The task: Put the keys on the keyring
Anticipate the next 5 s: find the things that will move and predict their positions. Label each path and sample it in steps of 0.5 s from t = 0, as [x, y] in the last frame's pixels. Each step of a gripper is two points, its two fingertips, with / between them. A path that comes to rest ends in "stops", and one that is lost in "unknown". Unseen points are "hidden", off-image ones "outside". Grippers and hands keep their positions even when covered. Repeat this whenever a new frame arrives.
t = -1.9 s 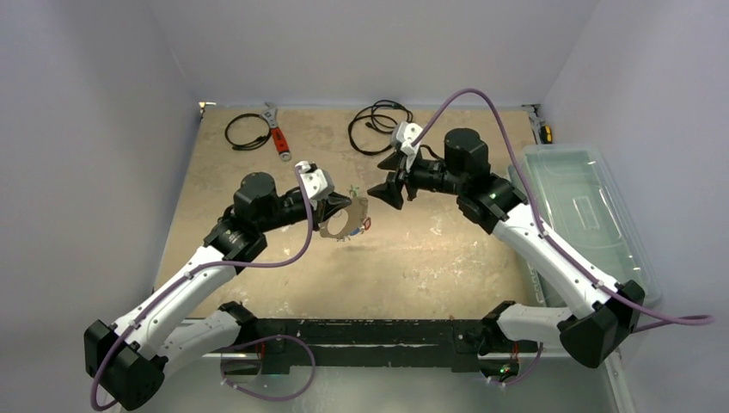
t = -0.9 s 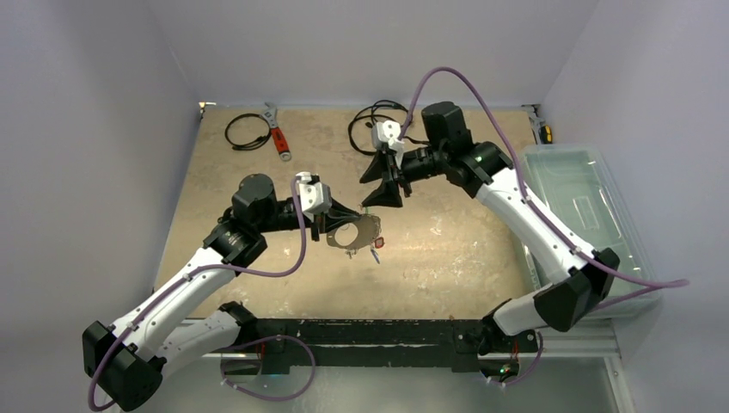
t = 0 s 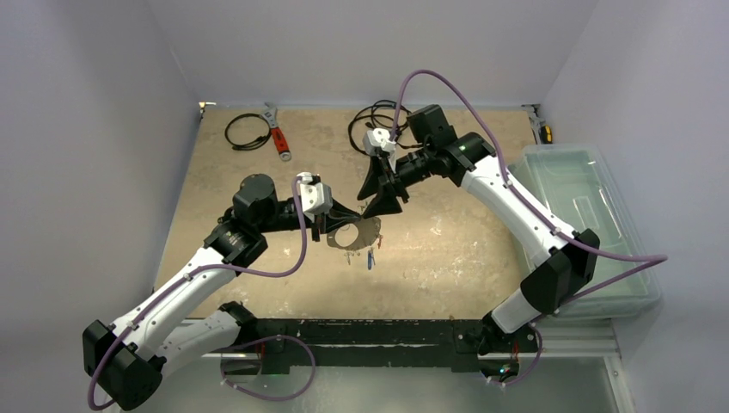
metal keyring plate: [353, 233] [355, 236] [358, 239] [360, 242] [362, 238] [361, 237] [356, 221] [352, 217] [356, 216] [354, 225] [353, 222]
key with red tag: [379, 242] [383, 248] [387, 253] [391, 259] [391, 271] [387, 276] [385, 239] [372, 238] [356, 253] [366, 262] [358, 256]
key with blue tag: [370, 259] [377, 268] [385, 277] [392, 286] [383, 280] [380, 279] [374, 254] [363, 249] [353, 244] [357, 262] [348, 259]
key with black tag: [349, 257] [354, 269] [360, 281] [366, 293] [366, 284] [365, 282] [358, 256] [339, 241] [352, 235] [350, 244] [346, 245]
robot's left gripper: [361, 216]/[361, 218] [361, 216]/[361, 218] [360, 215]/[360, 217] [356, 202]/[359, 216] [356, 202]/[359, 214] [360, 202]/[361, 208] [360, 203]/[360, 204] [356, 198]/[357, 200] stops
robot's right gripper: [363, 215]/[358, 199] [362, 213]/[360, 207] [362, 211]/[362, 211] [362, 207]/[362, 207] [364, 202]/[364, 202] [362, 205]/[362, 204] [361, 208]/[361, 196] [369, 194]/[370, 175] [363, 202]/[362, 189] [357, 202]/[355, 191] [353, 201]/[353, 201]

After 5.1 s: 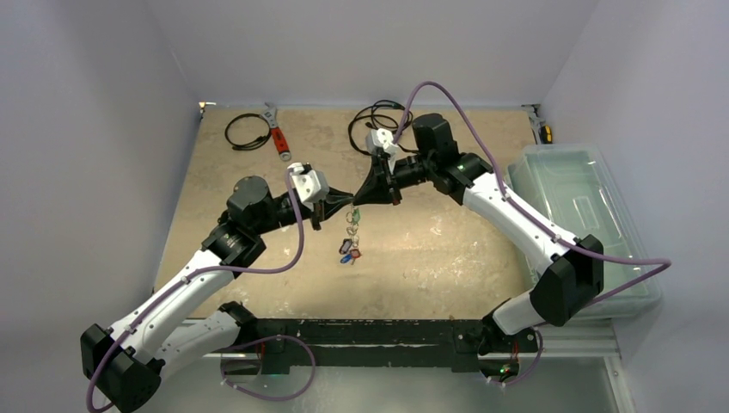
metal keyring plate: [353, 221] [359, 211] [366, 219] [375, 211] [371, 214] [372, 225] [371, 208] [365, 221] [367, 213] stops
key with red tag: [355, 254] [354, 236] [369, 251] [380, 238] [373, 238] [378, 257] [384, 236] [373, 256] [377, 245] [381, 238] [356, 243]
key with blue tag: [346, 258] [355, 230] [372, 248] [376, 231] [369, 234] [375, 258] [379, 232] [367, 257] [366, 241] [371, 246] [351, 248]
key with black tag: [345, 245] [355, 226] [375, 242] [373, 227] [369, 231] [372, 249] [376, 229] [366, 252] [367, 236] [358, 235] [359, 250]
key with green tag: [355, 216] [364, 208] [371, 209] [379, 211] [378, 214] [380, 213] [378, 206] [376, 208] [377, 207] [378, 202] [380, 200]
robot's left gripper: [354, 196]/[355, 197] [345, 183]/[356, 207] [353, 179]/[361, 197] [363, 188]/[366, 203] [371, 196]/[372, 201] [374, 201]/[374, 203] [366, 194]/[367, 195] [363, 194]/[363, 196] [364, 194]/[364, 196] [364, 195]/[365, 197] [358, 167]/[365, 185]
robot's right gripper: [353, 201]/[353, 201] [357, 190]/[357, 190] [366, 193]/[366, 193] [375, 193]/[375, 193] [372, 200]/[372, 199] [373, 198]/[375, 189] [391, 173]/[394, 162] [374, 195]/[374, 187] [370, 195]/[370, 184] [366, 191]/[366, 191] [368, 186]/[368, 186]

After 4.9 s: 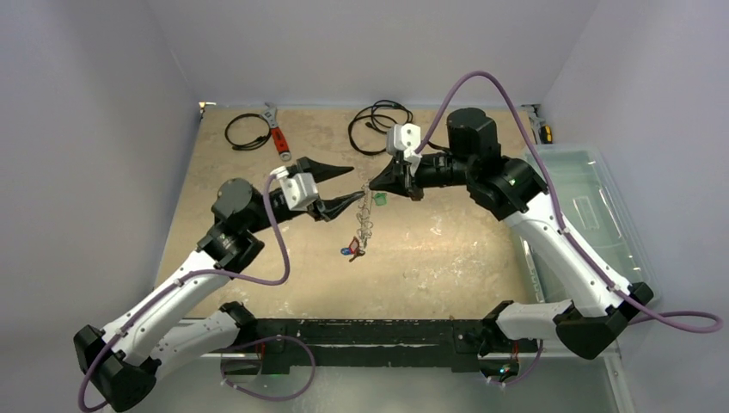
metal keyring plate: [364, 216] [368, 210] [369, 217] [365, 219] [358, 212] [356, 207] [364, 212] [355, 211] [367, 199] stops
key with red tag: [354, 245] [366, 234] [379, 237] [381, 241] [366, 239] [354, 239] [376, 246] [338, 218] [359, 229] [364, 222] [360, 229]
key with blue tag: [347, 251] [369, 232] [368, 237] [365, 249] [353, 244] [349, 237] [367, 248] [337, 240] [367, 238] [362, 218] [364, 232]
key with black tag: [358, 254] [364, 229] [369, 241] [367, 248] [352, 236] [351, 230] [371, 244] [354, 236] [374, 226] [365, 213] [371, 222]
key with green tag: [380, 199] [379, 209] [379, 208] [376, 207] [370, 207] [368, 208] [370, 209] [365, 209] [371, 190] [375, 186] [370, 184]
robot's left gripper: [356, 169]/[364, 191] [369, 182]/[370, 192] [368, 192]/[369, 202] [368, 196]/[369, 198] [365, 194]/[365, 196] [361, 189]/[361, 191] [361, 188]/[362, 190] [361, 186]/[362, 188] [339, 165]/[358, 203] [348, 162]/[371, 194] [363, 161]/[377, 179]
robot's right gripper: [369, 185]/[369, 185] [369, 193]/[369, 193] [367, 197]/[367, 197] [367, 196]/[367, 195] [386, 174]/[391, 156] [368, 198]/[368, 183] [365, 199]/[364, 184] [361, 189]/[361, 189] [367, 174]/[367, 174] [370, 171]/[370, 170] [369, 167]/[369, 167]

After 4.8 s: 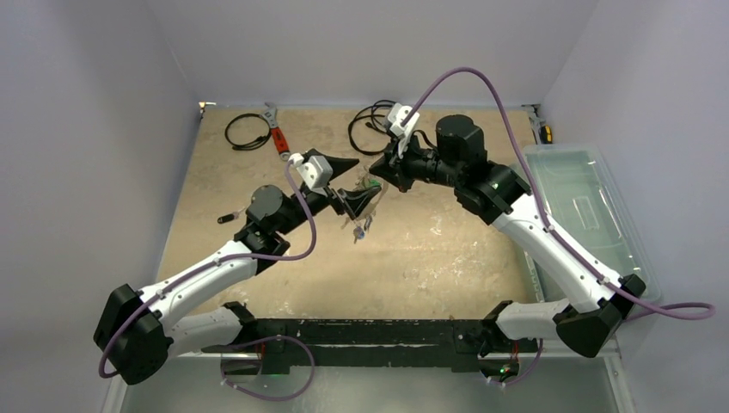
metal keyring plate: [364, 196] [367, 193] [355, 194] [341, 198] [340, 200] [348, 194] [355, 201] stops
key with red tag: [358, 233] [364, 220] [352, 217] hidden [329, 229] [331, 224] [338, 228] stops
key with blue tag: [359, 234] [374, 229] [344, 219] hidden [328, 236] [328, 231] [341, 230] [349, 233] [350, 234] [343, 229] [341, 228]
key with black tag: [367, 225] [379, 217] [350, 214] hidden [341, 224] [342, 225] [350, 227] [363, 229] [369, 229] [360, 226] [356, 226]
key with green tag: [371, 184] [367, 184] hidden hidden hidden [351, 189] [358, 197] [361, 201] [361, 201] [360, 200] hidden
robot's left gripper: [360, 160]/[380, 185] [369, 165]/[377, 174] [369, 174]/[371, 176] [361, 178]/[363, 181] [356, 186]/[358, 189] [353, 174]/[356, 176] [364, 184]/[366, 187] stops
robot's right gripper: [370, 167]/[371, 167] [369, 167]/[369, 167] [368, 170]/[368, 170] [361, 176]/[361, 175] [354, 175]/[360, 168] [367, 175]/[377, 161] [369, 185]/[375, 168] [361, 191]/[365, 176] [358, 188]/[361, 181] [360, 182]/[362, 176] [359, 181]/[359, 180]

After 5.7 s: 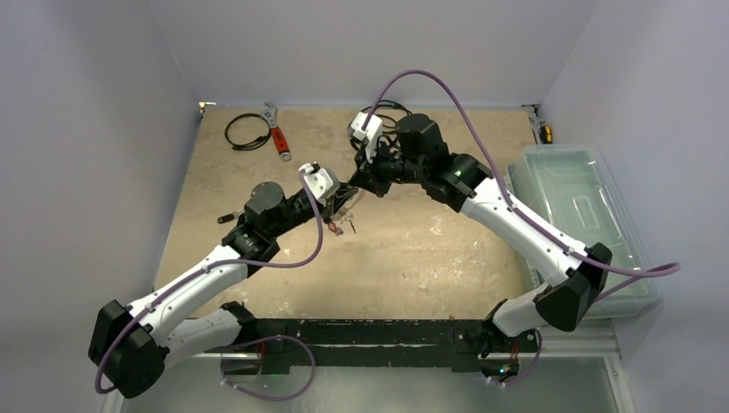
metal keyring plate: [346, 202] [337, 202] [332, 206] [335, 203] [343, 201] [350, 206] stops
key with blue tag: [338, 230] [328, 230] [319, 235] hidden hidden [332, 231] [335, 238] stops
key with black tag: [352, 226] [344, 224] [336, 223] hidden hidden [345, 228] [356, 234] [358, 235] [360, 236] [361, 233] [357, 230]
robot's left gripper: [355, 186]/[357, 189] [350, 188]/[352, 191] [346, 191]/[348, 194] [350, 189]/[352, 192] [356, 192]/[358, 195] [362, 191]/[363, 194] [366, 196]/[368, 199] [367, 197]/[368, 199] [367, 197]/[368, 199] [366, 196]/[368, 199] [362, 193]/[364, 196]
robot's right gripper: [351, 179]/[351, 179] [349, 183]/[349, 183] [348, 188]/[348, 188] [348, 185]/[357, 173] [371, 172]/[384, 153] [373, 183]/[387, 163] [371, 201]/[379, 180] [365, 205]/[370, 189] [365, 197]/[369, 188] [363, 194]/[363, 192] [358, 190]/[358, 190]

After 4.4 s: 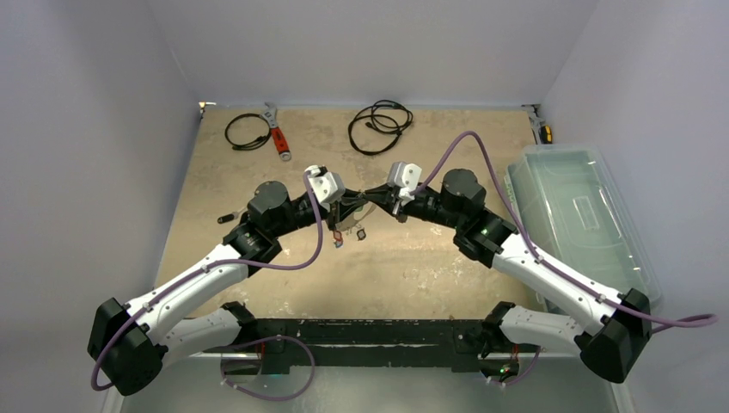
metal keyring plate: [354, 210] [350, 210] [347, 211] [341, 212] [338, 210] [342, 204] [347, 203] [351, 203] stops
key with blue tag: [338, 242] [338, 238] [338, 243] [328, 235] [322, 232] [331, 231] [336, 233] [340, 236] [345, 239] [345, 244] [344, 248]
key with black tag: [361, 234] [358, 230] [351, 229] [339, 232] hidden [344, 216] [348, 219] [353, 223] [359, 227] [362, 230] [364, 233]
robot's left gripper: [366, 196]/[368, 199] [363, 193]/[365, 196] [360, 196]/[362, 198] [357, 195]/[359, 198] [354, 199]/[356, 202] [356, 192]/[357, 195] [354, 179]/[356, 181] [360, 185]/[361, 187] stops
robot's right gripper: [363, 194]/[364, 192] [359, 190]/[359, 190] [358, 193]/[358, 193] [354, 193]/[354, 192] [354, 198]/[354, 198] [354, 182]/[364, 170] [387, 160]/[403, 143] [385, 173]/[403, 153] [369, 182]/[379, 161] [360, 185]/[364, 174] [356, 181]/[358, 174]

